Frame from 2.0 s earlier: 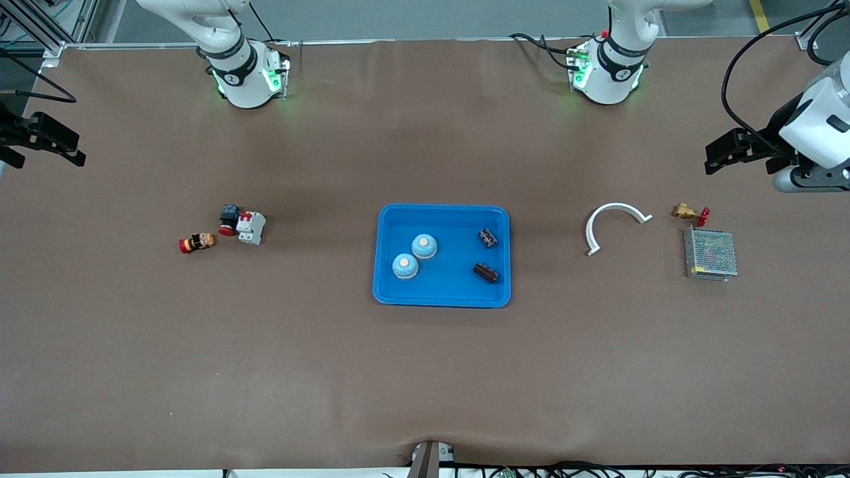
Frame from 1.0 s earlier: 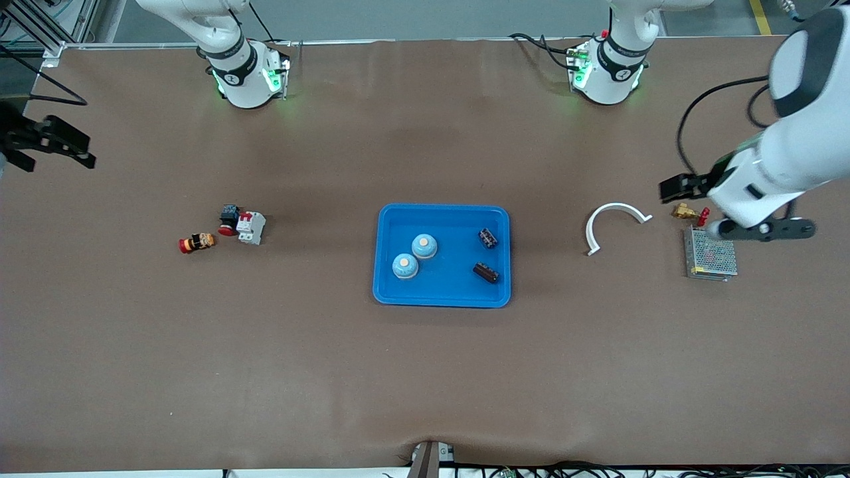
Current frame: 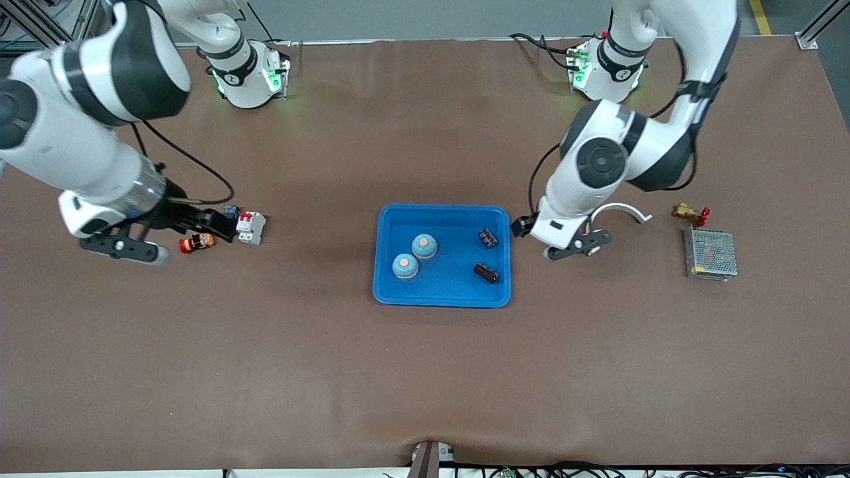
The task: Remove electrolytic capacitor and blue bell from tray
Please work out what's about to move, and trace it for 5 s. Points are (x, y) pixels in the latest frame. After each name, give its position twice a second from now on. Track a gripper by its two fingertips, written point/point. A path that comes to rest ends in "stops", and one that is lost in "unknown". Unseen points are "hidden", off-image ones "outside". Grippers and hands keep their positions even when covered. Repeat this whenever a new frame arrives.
robot's left gripper: (523, 233)/(559, 221) (491, 239)/(523, 223) (475, 239)/(499, 226) (479, 240)/(496, 230) (479, 240)/(489, 234) (482, 241)/(493, 235) (519, 254)/(531, 247) (583, 257)/(596, 252) (632, 257)/(645, 252) (651, 254)/(664, 250) (653, 252)/(666, 249)
robot's right gripper: (188, 230)/(231, 237) (256, 243)/(295, 257) (293, 246)/(330, 261) (322, 250)/(356, 266) (344, 251)/(376, 268) (364, 253)/(396, 270) (370, 260)/(401, 276) (381, 256)/(412, 271) (387, 251)/(418, 265) (385, 255)/(416, 269) (385, 260)/(415, 274)

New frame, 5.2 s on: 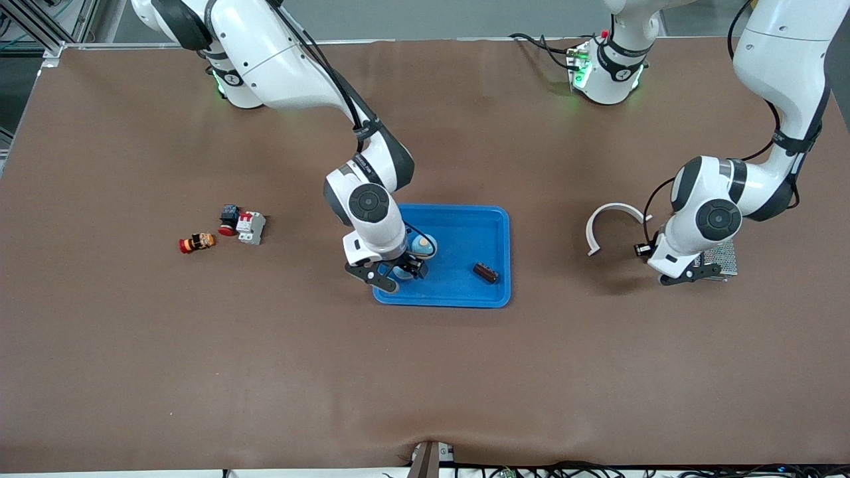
blue bell: (405, 267) (405, 267) (405, 267) (405, 267) (405, 267) (405, 267) (405, 267) (405, 267) (401, 268) (365, 274) (306, 285)
robot's left gripper: (648, 251)/(660, 248) (644, 251)/(661, 247) (640, 263)/(678, 256) (608, 271)/(646, 260) (542, 270)/(575, 251) (491, 270)/(517, 248) (476, 275)/(494, 256) (473, 277)/(488, 259) (477, 273)/(485, 263) (476, 276)/(484, 267) (526, 266)/(539, 259)
robot's right gripper: (386, 261)/(416, 275) (389, 262)/(419, 275) (390, 262)/(420, 276) (390, 262)/(420, 275) (392, 260)/(423, 273) (394, 262)/(421, 273) (396, 264)/(418, 273) (396, 265)/(418, 274) (396, 263)/(419, 272) (354, 269)/(380, 276) (293, 285)/(323, 286)

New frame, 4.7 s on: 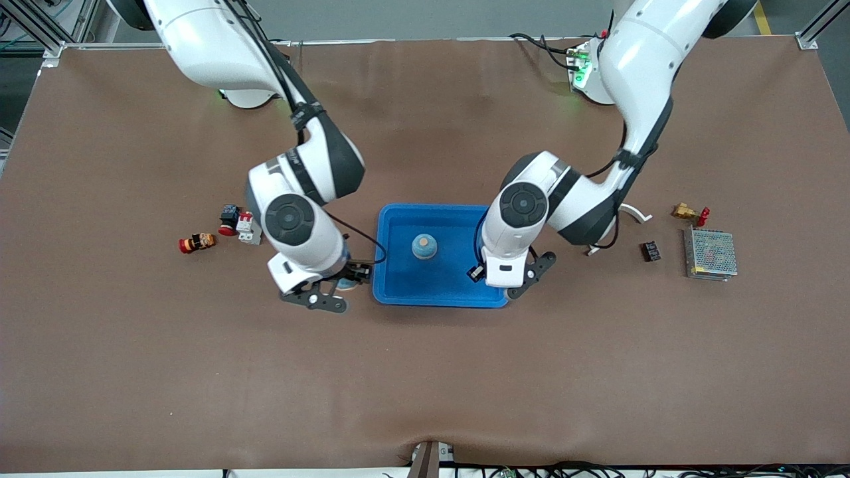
blue bell: (344, 278) (283, 290) (246, 296) (208, 303) (191, 308) (195, 308) (202, 307) stops
robot's left gripper: (484, 272)/(493, 264) (560, 266)/(573, 260) (605, 266)/(619, 260) (616, 260)/(629, 254) (609, 255)/(622, 250) (613, 255)/(625, 250) (615, 258)/(626, 253) (614, 259)/(625, 254) (612, 262)/(629, 253) (609, 277)/(640, 261) (628, 285)/(663, 267)
robot's right gripper: (331, 274)/(358, 280) (272, 289)/(302, 289) (213, 303)/(242, 295) (186, 312)/(213, 300) (175, 317)/(201, 303) (181, 316)/(205, 302) (189, 313)/(212, 299) (188, 313)/(211, 299) (189, 314)/(212, 300) (182, 319)/(215, 300) (169, 325)/(204, 307)

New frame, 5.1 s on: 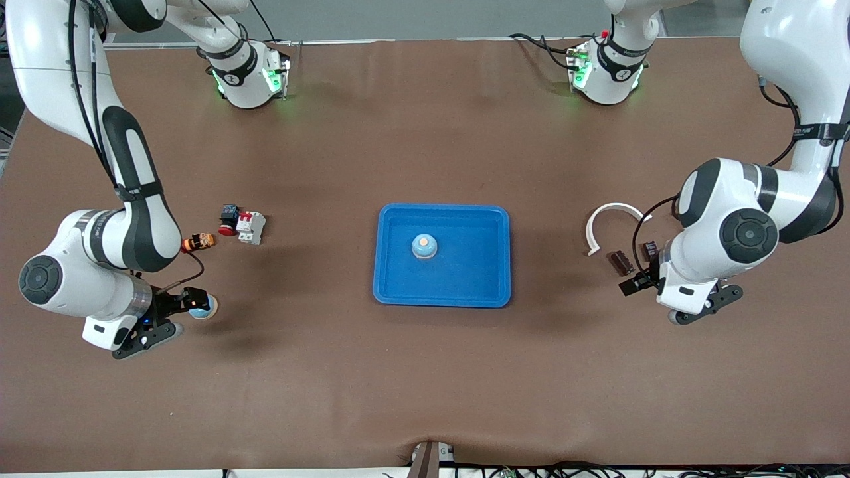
robot's left gripper: (629, 287)/(665, 269) (656, 279)/(700, 266) (688, 256)/(740, 246) (712, 228)/(769, 217) (712, 219)/(766, 208) (712, 212)/(768, 207) (719, 200)/(775, 193) (716, 168)/(772, 162) (719, 167)/(774, 160) (728, 167)/(784, 160) (734, 166)/(791, 163)
robot's right gripper: (171, 323)/(206, 307) (201, 306)/(239, 302) (259, 281)/(298, 289) (335, 246)/(372, 260) (368, 237)/(404, 250) (395, 232)/(429, 245) (404, 237)/(437, 247) stops

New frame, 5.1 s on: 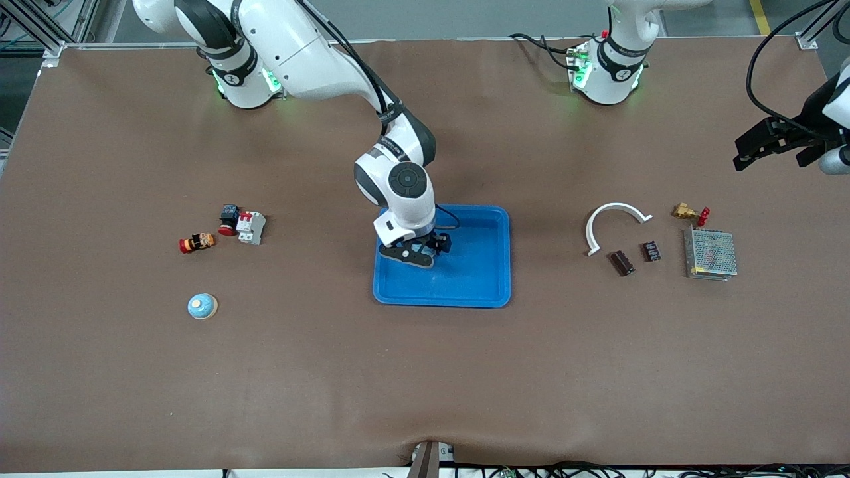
blue bell: (424, 247) (424, 247) (424, 247) (399, 251) (360, 258) (319, 268) (274, 285) (229, 302) (218, 312) (226, 313) (232, 310)
robot's left gripper: (738, 167)/(796, 163) (745, 168)/(804, 166) (741, 161)/(800, 161) (730, 154)/(789, 155) (712, 149)/(770, 149) stops
robot's right gripper: (406, 243)/(438, 251) (408, 244)/(440, 252) (414, 247)/(437, 253) (414, 248)/(436, 253) (373, 249)/(400, 253) (300, 267)/(329, 265) (233, 290)/(262, 283) (198, 309)/(227, 298) (207, 319)/(232, 308) (215, 318)/(239, 306) (219, 319)/(242, 307)

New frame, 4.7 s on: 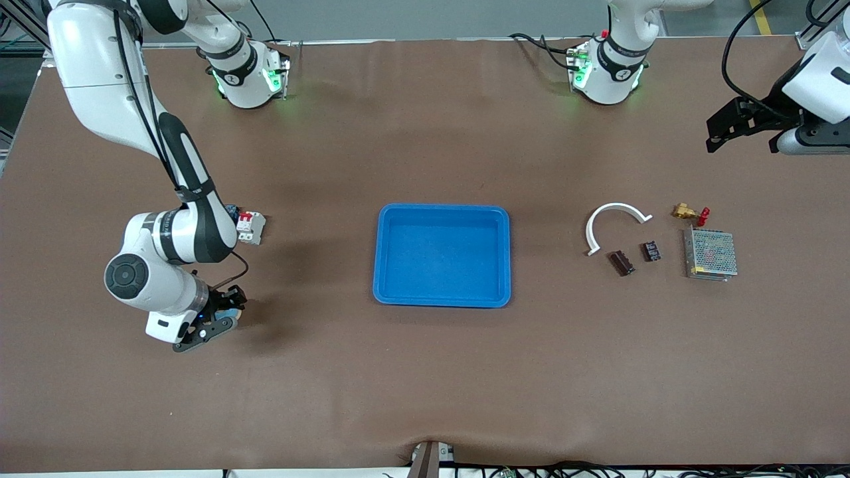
robot's right gripper: (216, 318)/(240, 307) (220, 320)/(243, 308) (217, 320)/(240, 308) (218, 320)/(241, 308) (214, 321)/(246, 304) (204, 318)/(238, 301) (158, 275)/(200, 262) (94, 225)/(144, 214) (73, 197)/(125, 192) (58, 181)/(112, 178) (39, 168)/(92, 167)

